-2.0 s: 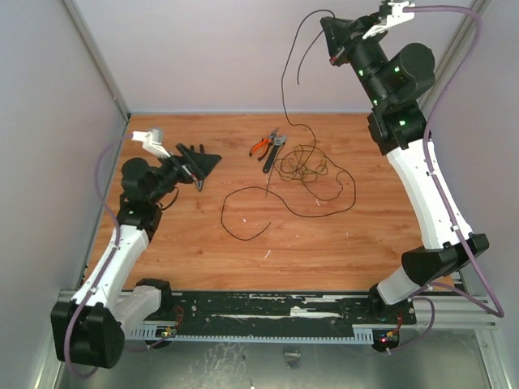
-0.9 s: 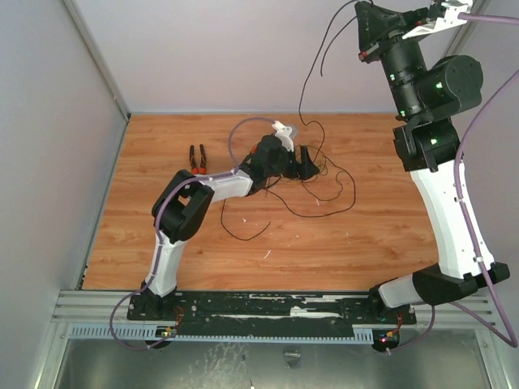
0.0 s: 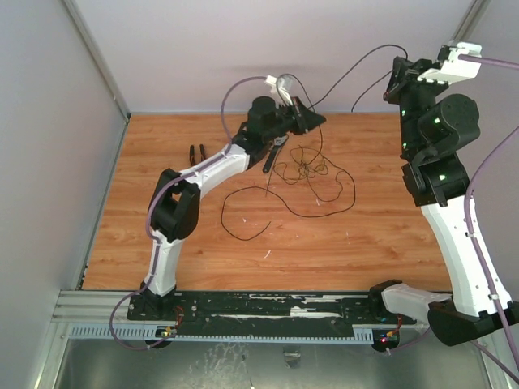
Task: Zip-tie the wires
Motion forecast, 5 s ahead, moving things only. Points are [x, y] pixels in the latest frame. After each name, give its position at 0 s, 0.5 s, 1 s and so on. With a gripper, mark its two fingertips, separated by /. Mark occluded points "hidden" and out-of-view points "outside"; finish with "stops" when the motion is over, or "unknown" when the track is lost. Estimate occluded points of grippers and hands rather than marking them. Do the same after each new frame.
black wire: [322, 109] [319, 91] [316, 114] [318, 123] [318, 130] [320, 136] [326, 135] [320, 120] [310, 110] [298, 106] [302, 121]
thin yellow wire: [302, 165] [301, 153] [294, 166] [294, 170] [294, 171] [299, 172] [309, 173] [309, 171] [304, 168] [298, 166] [297, 165]
left gripper: [326, 119]/[324, 118] [317, 72]/[315, 70] [311, 109]/[309, 108] [321, 129]/[319, 127] [320, 142]/[318, 140] [323, 153]/[321, 151] [340, 153]/[339, 152] [326, 120]/[324, 118] [314, 93]/[312, 91] [306, 73]/[304, 70] [312, 105]/[310, 103]
right gripper: [395, 59]/[397, 58] [389, 65]/[391, 63] [381, 75]/[383, 74] [378, 79]/[380, 78] [375, 86]/[377, 84] [372, 90]/[375, 88] [372, 90]/[375, 88] [377, 93]/[380, 92] [366, 106]/[369, 104] [343, 126]/[346, 124] [340, 129]/[342, 127]

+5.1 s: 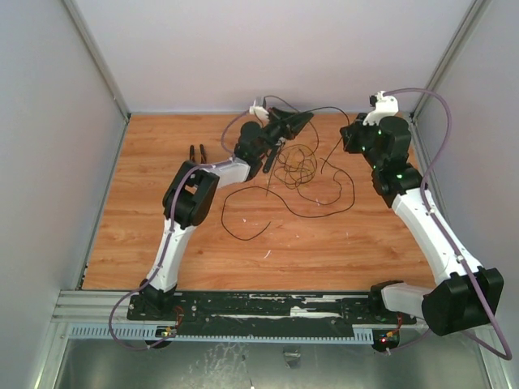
black wire: [303, 126] [284, 101] [284, 137] [285, 166] [284, 190] [290, 207] [291, 208] [295, 213] [295, 213] [291, 213] [285, 212]
left gripper: [314, 115]/[312, 113] [286, 86]/[284, 84] [246, 164]/[244, 162] [226, 198]/[224, 196] [227, 210]/[225, 209] [238, 218]/[236, 217] [242, 216]/[237, 216] [254, 223]/[241, 220] [252, 223]/[242, 221] [242, 223]/[234, 221] [230, 216]/[224, 215]
right gripper: [340, 129]/[342, 127] [362, 101]/[364, 100] [397, 109]/[399, 107] [411, 145]/[412, 143] [390, 185]/[392, 184] [383, 192]/[385, 191] [381, 193]/[385, 192] [378, 192]/[389, 197] [377, 191]/[388, 196] [377, 190]/[388, 195] [365, 182]/[376, 188]

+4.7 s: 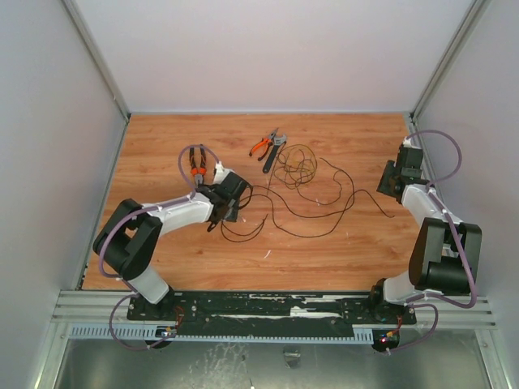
thin brown wire: [304, 172] [304, 172] [304, 172] [304, 172] [305, 170] [310, 146] [314, 124] [317, 125] [325, 123] [335, 105] [345, 95]
thin yellow wire: [297, 165] [297, 165] [297, 165] [297, 166] [298, 164] [303, 149] [306, 143] [308, 145] [311, 151] [307, 128] [298, 112]
left gripper: [234, 221]/[229, 220] [227, 212]/[221, 211] [224, 199]/[218, 179] [223, 192]/[216, 160] [223, 189]/[212, 157] [232, 180]/[216, 154] [253, 164]/[233, 143] [289, 154]/[270, 134] [318, 139]/[301, 121] [307, 87]/[299, 79] [293, 60]/[291, 58]
right gripper: [376, 190]/[388, 195] [357, 175]/[367, 182] [314, 163]/[324, 169] [288, 168]/[296, 172] [283, 170]/[288, 172] [313, 98]/[316, 98] [342, 36]/[344, 34] [346, 33]/[348, 32] [363, 32]/[366, 30] [400, 84]/[402, 81] [432, 121]/[433, 119]

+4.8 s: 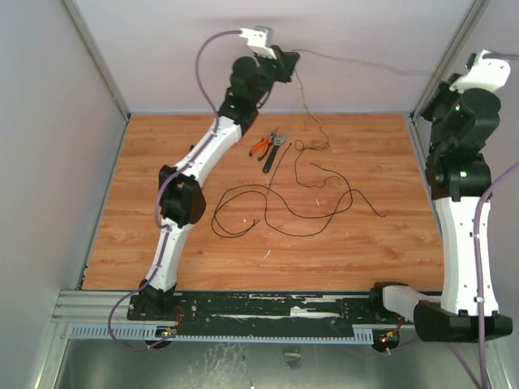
thin brown wire: [341, 93] [352, 98] [363, 103] [388, 119] [433, 153] [440, 164] [365, 123] [300, 97] [293, 144] [290, 170] [292, 171]
thin yellow wire: [305, 113] [288, 110] [272, 107] [252, 122] [244, 130] [239, 135] stops
left gripper: [299, 56]/[297, 53] [285, 65]/[283, 63] [271, 75]/[269, 73] [254, 84]/[251, 83] [234, 71]/[228, 73] [218, 70]/[207, 72] [212, 93]/[188, 91] [205, 117]/[171, 111] [195, 150]/[164, 138] [222, 173]/[203, 147] [247, 179]/[235, 172]
right gripper: [422, 115]/[423, 113] [445, 130]/[447, 128] [469, 146]/[470, 144] [481, 154]/[483, 153] [478, 155]/[480, 153] [454, 136]/[456, 134] [383, 71]/[385, 69] [323, 27]/[325, 25] [315, 87]/[317, 84] [316, 128]/[317, 126] [322, 129]/[324, 127]

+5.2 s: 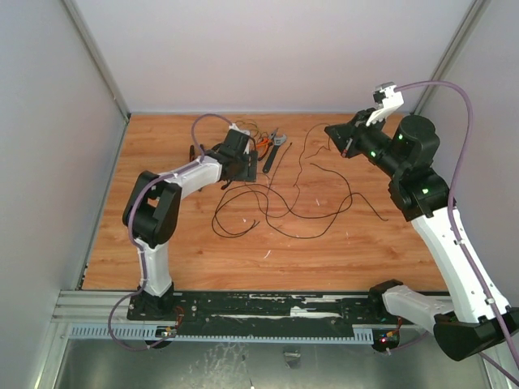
left gripper: [255, 181]/[246, 180] [254, 184]/[245, 183] [256, 188]/[248, 187] [255, 189]/[248, 188] [257, 179]/[249, 178] [262, 174]/[253, 172] [259, 176]/[251, 172] [261, 179]/[254, 174] [265, 182]/[258, 177] [268, 184]/[262, 179] [272, 184]/[266, 180]
right gripper: [324, 129]/[326, 127] [325, 131]/[327, 129] [326, 131]/[328, 129] [329, 130]/[330, 128] [334, 129]/[335, 127] [337, 130]/[339, 129] [339, 130]/[340, 129] [340, 130]/[342, 128] stops

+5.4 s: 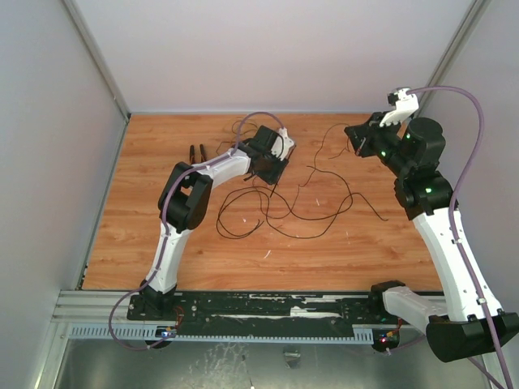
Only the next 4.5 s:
thin brown wire: [299, 172] [299, 172] [299, 172] [299, 172] [300, 172] [301, 173] [303, 173] [309, 169] [314, 169] [314, 176]
left gripper: [274, 185]/[268, 182] [265, 172]/[255, 169] [261, 175]/[251, 173] [259, 179]/[249, 178] [262, 185]/[252, 184] [262, 187]/[255, 186] [263, 184]/[260, 183] [264, 169]/[262, 168] [248, 161]/[246, 159] [217, 168]/[215, 166]
right gripper: [344, 129]/[345, 127] [343, 130]/[345, 128] [344, 130]/[345, 128] [344, 130]/[345, 128] [344, 131]/[345, 130] [344, 133]/[346, 131] [346, 133]/[348, 131] [362, 131]/[364, 130] [384, 136]/[385, 134] [398, 147]/[400, 145]

